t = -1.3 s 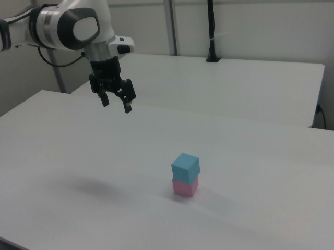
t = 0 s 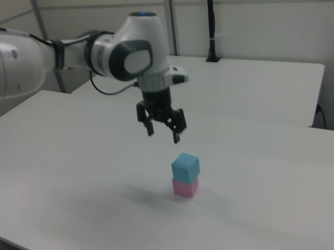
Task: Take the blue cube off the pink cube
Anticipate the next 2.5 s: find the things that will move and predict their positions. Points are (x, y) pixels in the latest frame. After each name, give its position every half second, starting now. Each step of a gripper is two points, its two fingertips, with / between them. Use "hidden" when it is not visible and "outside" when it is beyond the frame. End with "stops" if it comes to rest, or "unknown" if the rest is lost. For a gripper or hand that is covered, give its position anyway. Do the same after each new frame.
blue cube: (186, 168) (186, 168) (177, 160) (167, 151) (137, 149) (100, 149)
gripper: (176, 141)/(153, 134) (196, 164)/(172, 159) (198, 169)/(175, 164) (182, 157)/(168, 155) (136, 143)/(125, 142) (102, 148)/(90, 146)

